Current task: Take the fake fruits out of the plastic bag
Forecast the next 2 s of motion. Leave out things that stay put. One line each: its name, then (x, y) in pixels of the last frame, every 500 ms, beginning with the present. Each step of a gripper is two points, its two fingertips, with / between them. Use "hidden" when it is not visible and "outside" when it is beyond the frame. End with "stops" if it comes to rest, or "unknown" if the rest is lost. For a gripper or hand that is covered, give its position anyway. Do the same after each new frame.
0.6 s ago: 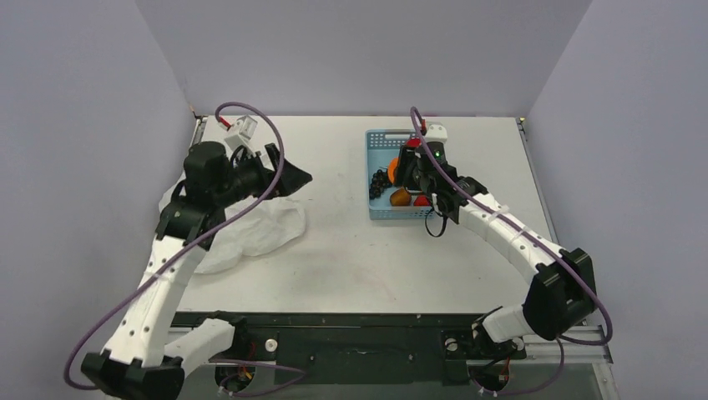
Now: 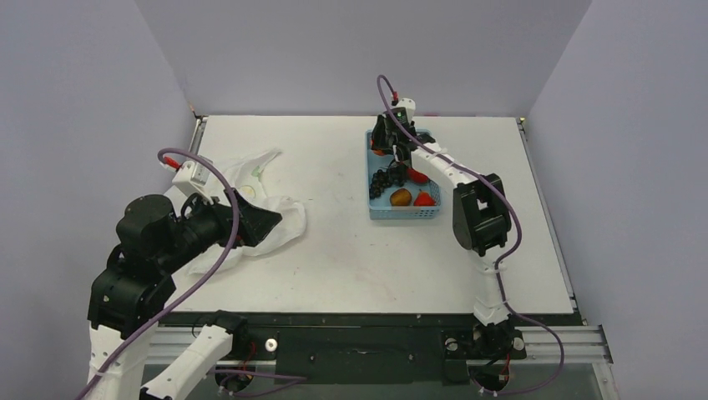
robot's left gripper: (255, 212)/(280, 213) (247, 222)/(273, 223) (244, 217)/(272, 218) (222, 179)/(255, 190) (165, 174)/(201, 191)
robot's right gripper: (376, 144)/(392, 147) (373, 153)/(394, 157) (387, 157)/(416, 159) (459, 146)/(498, 154) (525, 186)/(565, 198)

